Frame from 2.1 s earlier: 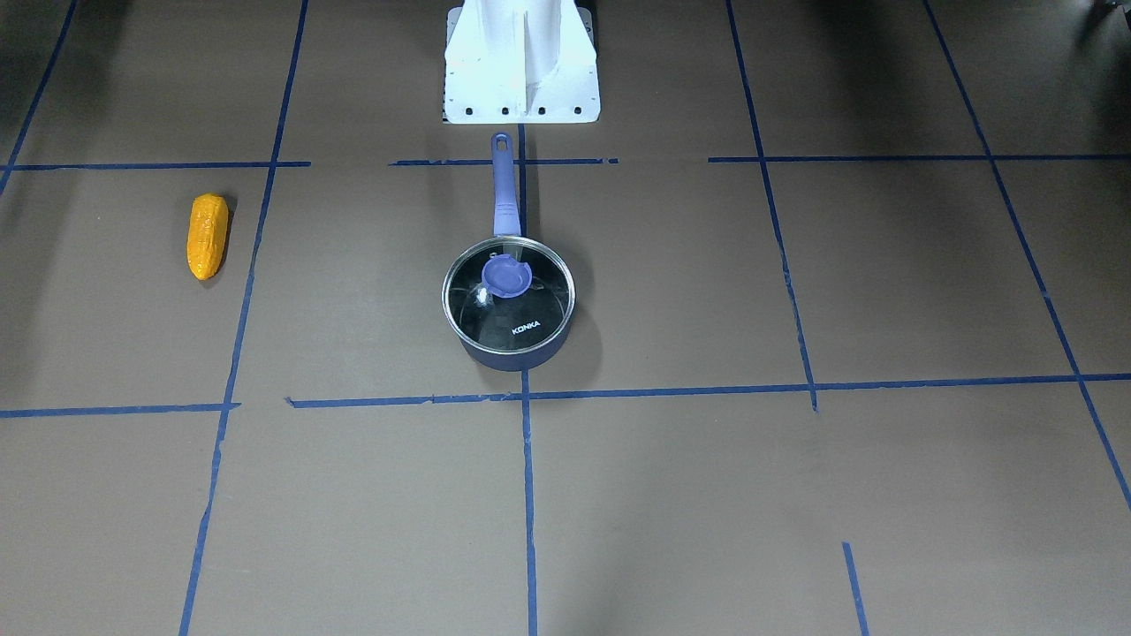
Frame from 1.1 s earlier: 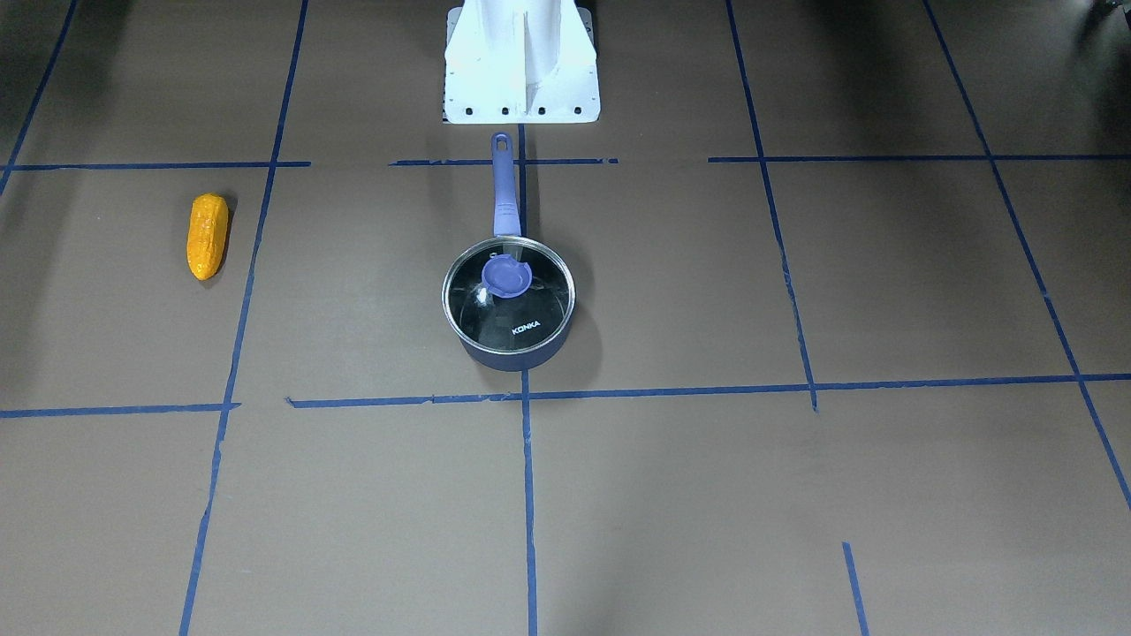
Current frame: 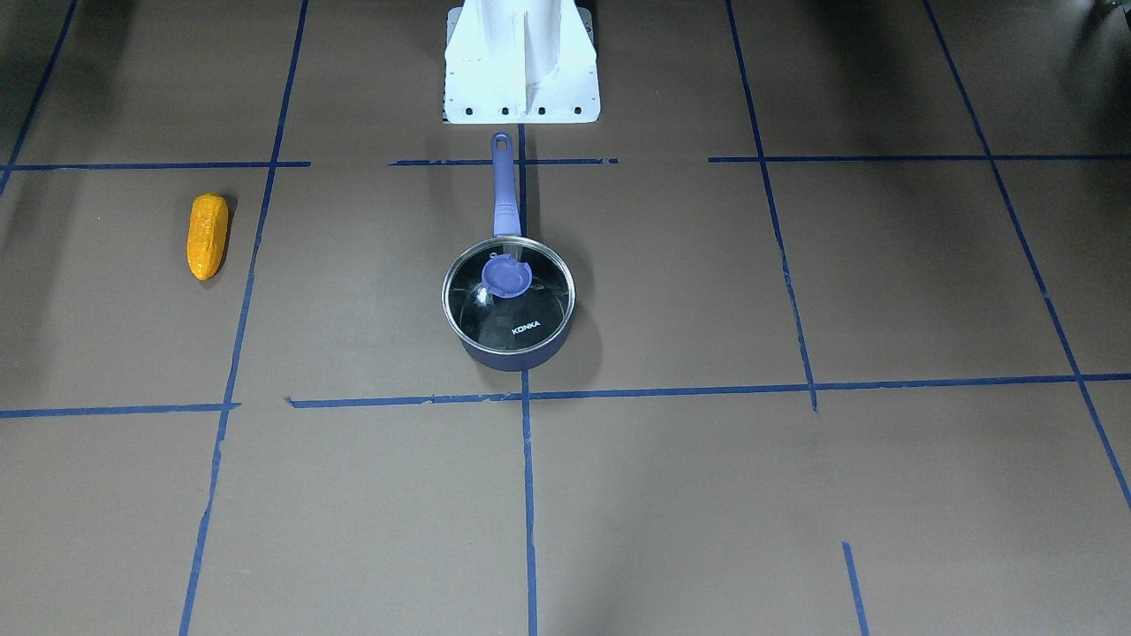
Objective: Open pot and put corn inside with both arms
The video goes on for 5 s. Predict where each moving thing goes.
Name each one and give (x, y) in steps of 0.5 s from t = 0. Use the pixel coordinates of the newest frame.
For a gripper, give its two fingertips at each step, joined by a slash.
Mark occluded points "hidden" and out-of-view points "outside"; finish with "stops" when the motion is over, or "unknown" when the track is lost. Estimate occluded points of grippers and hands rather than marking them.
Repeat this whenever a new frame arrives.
robot's left gripper: outside (1129, 220)/(1050, 201) (970, 227)/(890, 210) (780, 208)/(704, 197) (650, 210)/(573, 202) (572, 243)/(498, 234) (549, 267)/(477, 258) (540, 278)/(470, 269) (535, 288)/(468, 278) (533, 286)/(468, 277) (520, 280)/(472, 273)

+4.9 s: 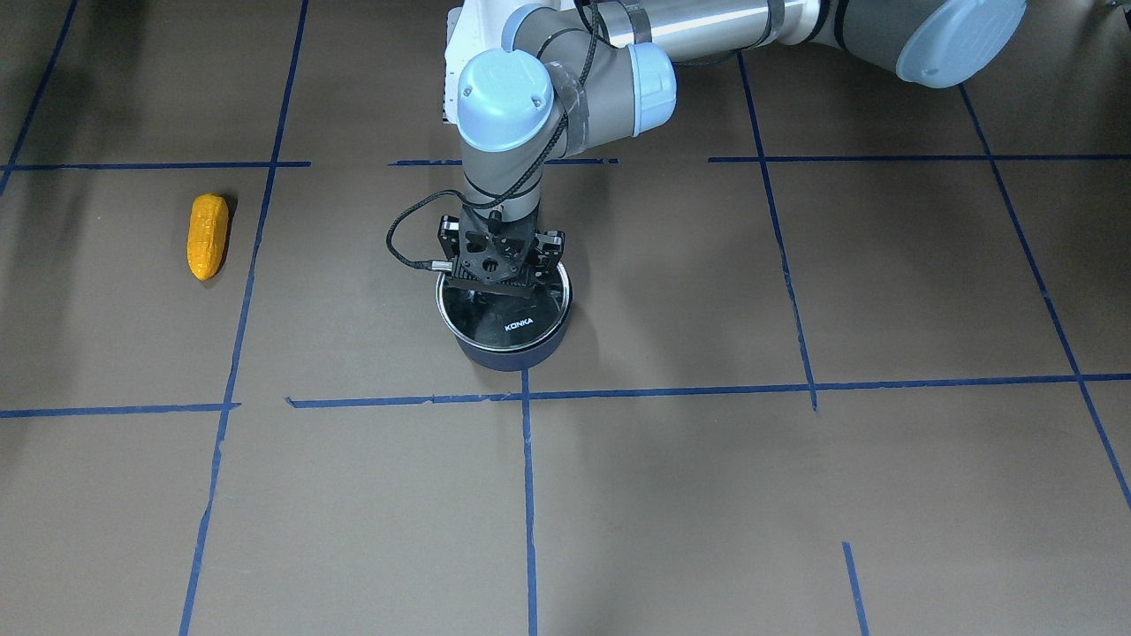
glass lid with blue knob: (504, 297) (542, 293) (581, 288) (646, 281) (702, 280) (702, 292) (700, 297) stops
robot's left gripper: (522, 285)/(475, 278) (526, 267)/(476, 260) (602, 269)/(553, 263) (697, 257)/(649, 250) (730, 266)/(684, 259) (727, 282)/(684, 276) (717, 292)/(676, 286) (718, 292)/(676, 287) (720, 294)/(679, 288) (720, 293)/(678, 288) (722, 285)/(670, 277)
robot's right gripper: outside outside outside outside outside (2, 254)/outside (65, 259)/outside (113, 262)/(39, 266) (135, 259)/(62, 264) (144, 257)/(71, 262) (169, 255)/(97, 261)

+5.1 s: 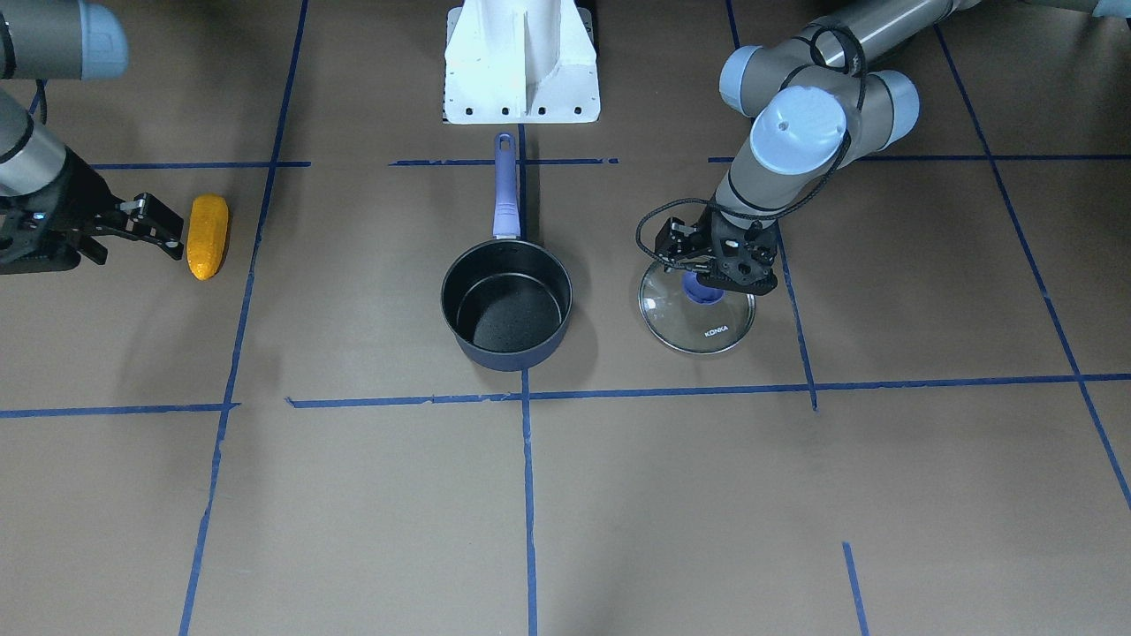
yellow corn cob: (207, 237) (207, 237) (207, 237) (207, 237) (208, 237) (244, 240) (298, 244) (412, 247) (458, 271) (492, 293) (519, 309)
robot's left gripper: (723, 281)/(667, 272) (732, 265)/(671, 255) (739, 254)/(676, 245) (741, 254)/(678, 244) (749, 254)/(685, 245) (790, 258)/(725, 247) (884, 270)/(817, 255) (1018, 275)/(945, 256) (1118, 265)/(1041, 245) outside/(1079, 243) outside/(1105, 240)
robot's right gripper: (179, 256)/(107, 260) (224, 249)/(156, 251) (236, 232)/(174, 236) (237, 233)/(178, 236) (225, 237)/(200, 238) (239, 233)/(213, 236) (320, 236)/(291, 237) (429, 242)/(401, 242) (496, 282)/(468, 282) (516, 296)/(488, 295) (538, 282)/(479, 282)

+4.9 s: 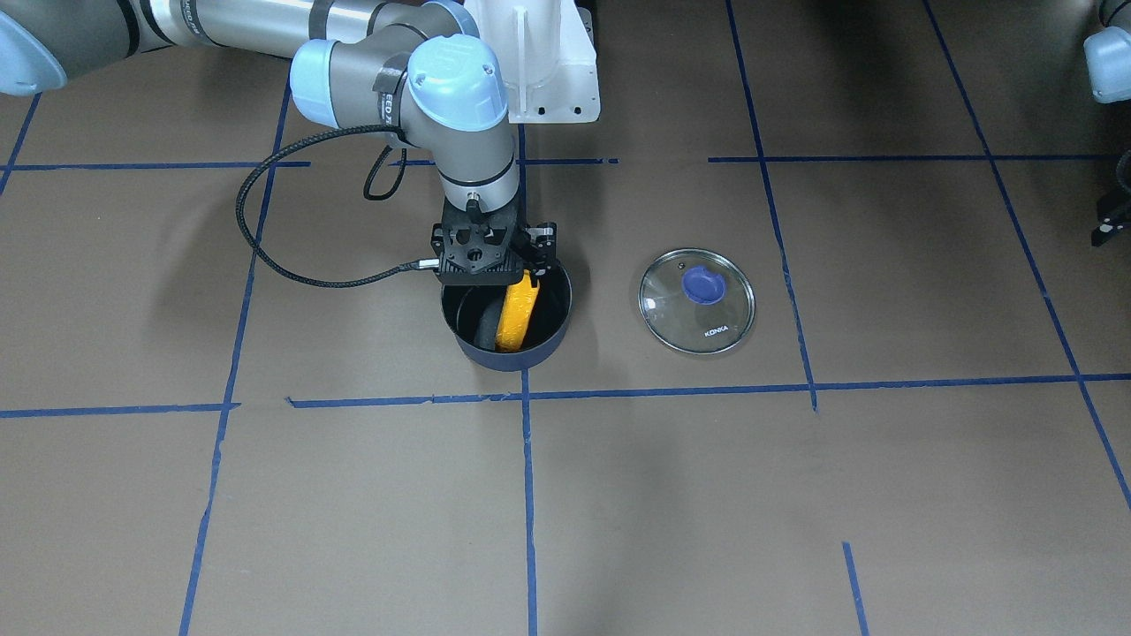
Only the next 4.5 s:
robot's left gripper: outside/(1096, 241) outside/(1128, 238) outside stops
robot's right gripper: (533, 287)/(482, 287) (520, 277)/(449, 277) (348, 308)/(266, 314) (75, 308)/outside outside outside outside outside outside outside

